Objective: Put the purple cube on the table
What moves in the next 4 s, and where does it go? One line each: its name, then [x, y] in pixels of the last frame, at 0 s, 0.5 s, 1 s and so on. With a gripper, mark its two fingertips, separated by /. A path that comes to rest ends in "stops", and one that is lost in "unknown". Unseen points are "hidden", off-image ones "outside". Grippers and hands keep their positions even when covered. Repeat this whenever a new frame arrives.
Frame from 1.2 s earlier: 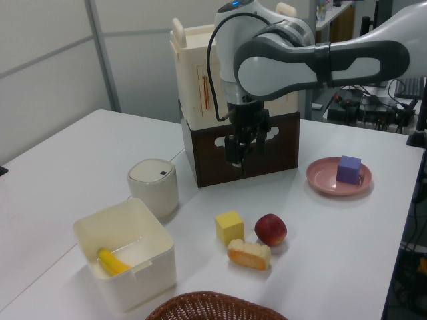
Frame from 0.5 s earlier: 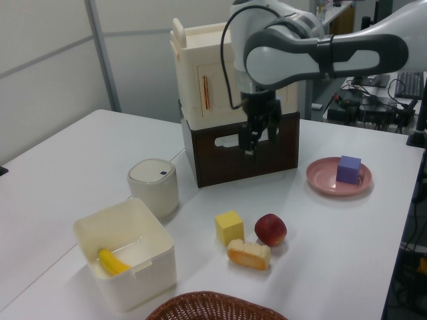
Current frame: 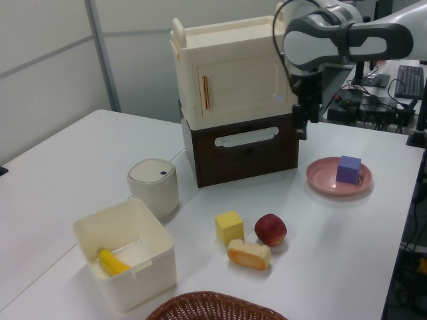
purple cube: [348, 170] [348, 170] [348, 170] [348, 170] [348, 170] [331, 164] [284, 171] [243, 198] [229, 203]
gripper: [314, 123]/[303, 139] [353, 131]/[345, 146] [351, 157]/[344, 172] [349, 152]/[343, 168] [350, 159]/[344, 174] [342, 157]/[339, 167] [285, 166]/[277, 177] [255, 171]/[238, 188] [242, 156]/[222, 176]

